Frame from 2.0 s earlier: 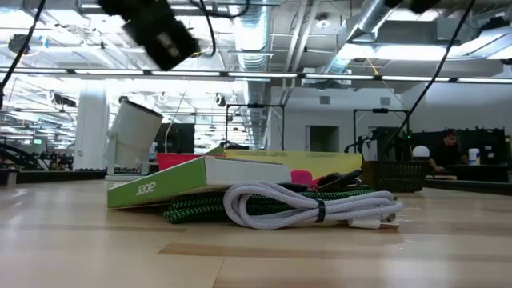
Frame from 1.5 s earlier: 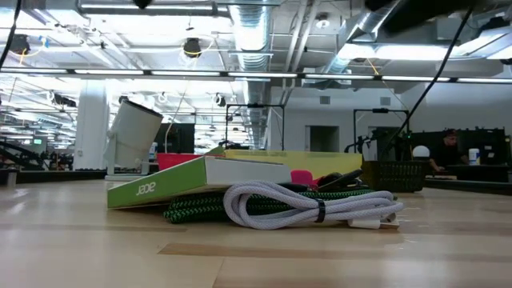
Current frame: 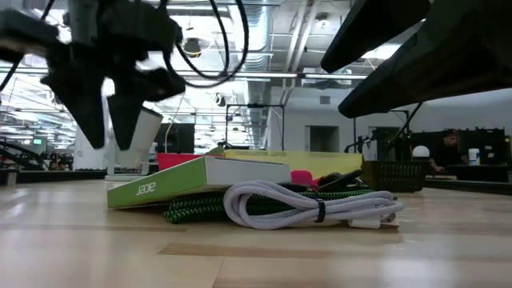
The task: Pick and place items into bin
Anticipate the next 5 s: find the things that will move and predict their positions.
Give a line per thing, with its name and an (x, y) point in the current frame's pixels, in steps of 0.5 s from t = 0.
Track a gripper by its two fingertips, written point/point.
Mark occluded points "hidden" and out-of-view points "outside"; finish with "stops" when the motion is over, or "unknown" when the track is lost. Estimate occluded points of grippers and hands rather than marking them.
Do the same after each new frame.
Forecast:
green and white Acer box: (200, 182) (200, 182) (200, 182) (200, 182) (200, 182) (200, 182) (200, 178) (200, 174) (201, 174) (203, 165) (208, 148)
robot's left gripper: (126, 153)/(104, 152) (143, 159)/(122, 158) (137, 175)/(116, 175) (138, 175)/(117, 175) (139, 174)/(119, 174) (138, 202)/(117, 204) (146, 201)/(124, 203) (146, 201)/(124, 203) (150, 199)/(129, 201) (147, 200)/(125, 201) (147, 200)/(125, 201)
robot's right gripper: (344, 108)/(326, 68) (345, 109)/(325, 67) (319, 136)/(294, 93) (313, 164)/(277, 120) (297, 170)/(264, 129) (297, 170)/(264, 129) (289, 177)/(258, 139) (277, 211)/(248, 168) (262, 194)/(236, 153) (241, 172)/(222, 133) (226, 146)/(223, 139)

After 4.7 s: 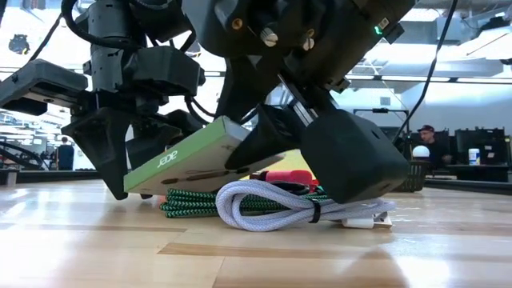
green and white Acer box: (205, 159) (210, 139) (235, 83) (271, 26) (274, 4) (260, 0) (252, 0) (246, 0) (240, 0) (235, 0) (229, 0)
robot's left gripper: (147, 200)/(125, 201) (144, 201)/(122, 202) (126, 204)/(102, 205) (199, 179)/(183, 183) (242, 145)/(238, 155) (204, 80)/(201, 88) (184, 31)/(176, 37) (210, 34)/(205, 45) (224, 9)/(221, 19) (225, 8)/(222, 18) outside/(228, 2)
robot's right gripper: (230, 163)/(217, 134) (229, 140)/(226, 132) (254, 70)/(250, 64) outside outside outside outside outside outside outside outside

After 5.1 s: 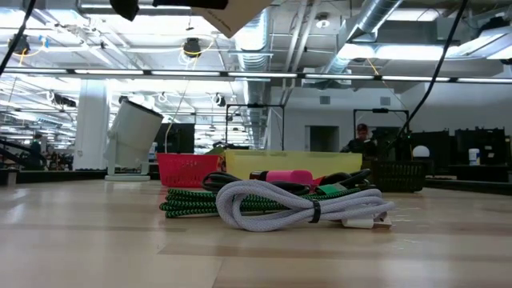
green and white Acer box: (228, 0) (224, 0) (212, 13) (197, 48) (182, 83) (178, 97) (176, 117) (175, 128) stops
robot's left gripper: outside/(228, 3) (224, 3)/(223, 6) (202, 25)/(202, 29) (186, 49)/(185, 53) (173, 77)/(171, 80) (172, 83)/(169, 85) (175, 109)/(172, 111) (174, 111)/(169, 114) stops

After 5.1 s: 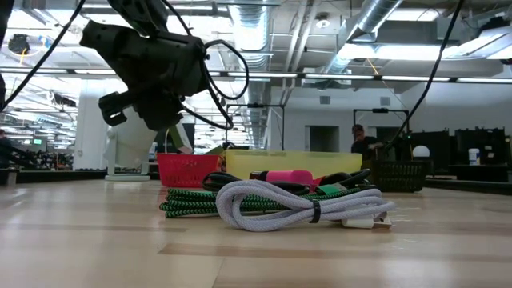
green and white Acer box: (175, 130) (172, 140) (169, 144) stops
robot's left gripper: (174, 113)/(168, 116) (173, 119)/(167, 121) (179, 113)/(164, 119) (191, 105)/(175, 112) (209, 78)/(195, 88) (222, 15)/(217, 29) outside outside (147, 12)/(148, 6) (126, 3)/outside (127, 10)/(125, 5)
robot's right gripper: outside outside outside outside outside outside outside outside (360, 9)/(363, 17) (348, 91)/(358, 97) (338, 121)/(345, 129)

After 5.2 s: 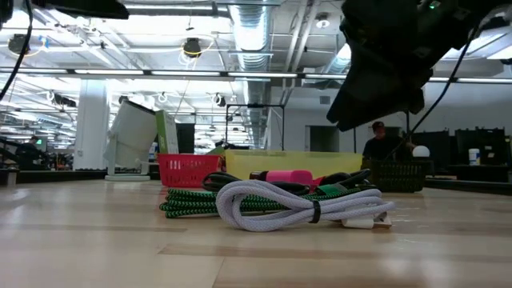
black cable with red strap: (330, 183) (330, 183) (330, 183) (330, 183) (329, 184) (326, 185) (314, 138) (302, 89) (310, 158) (310, 175) (310, 175)
black cable with pink strap: (264, 182) (264, 182) (264, 182) (264, 182) (264, 182) (246, 182) stops
robot's left gripper: (130, 16)/(127, 12) outside (138, 9)/outside (146, 17)/(132, 4) (147, 29)/(135, 17) (146, 33)/(134, 20) (145, 38)/(133, 24) stops
robot's right gripper: (330, 121)/(338, 128) (335, 123)/(345, 133) (343, 138)/(358, 150) (339, 175)/(355, 182) (334, 178)/(347, 184) (338, 183)/(341, 185) (328, 132)/(330, 133) (313, 84)/(314, 83) (312, 103)/(315, 99) (306, 93)/(311, 90) (341, 69)/(328, 80)

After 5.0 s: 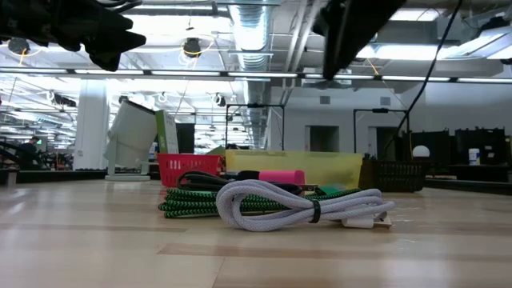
white braided cable: (304, 206) (304, 206) (304, 206) (304, 206) (304, 206) (305, 206) (307, 205) (308, 203) (304, 178) (297, 146) (292, 120)
robot's left gripper: (145, 37)/(134, 24) (145, 40)/(133, 26) (145, 40)/(133, 26) (144, 45)/(133, 31) (142, 53)/(131, 37) stops
robot's right gripper: (341, 69)/(328, 80) (349, 143)/(327, 147) (372, 157)/(340, 167) (345, 162)/(323, 166) (334, 149)/(318, 155) (335, 153)/(320, 156) (354, 199)/(335, 194) (359, 223)/(347, 216) (394, 173)/(386, 173) (334, 112)/(331, 111) (307, 120)/(306, 119)

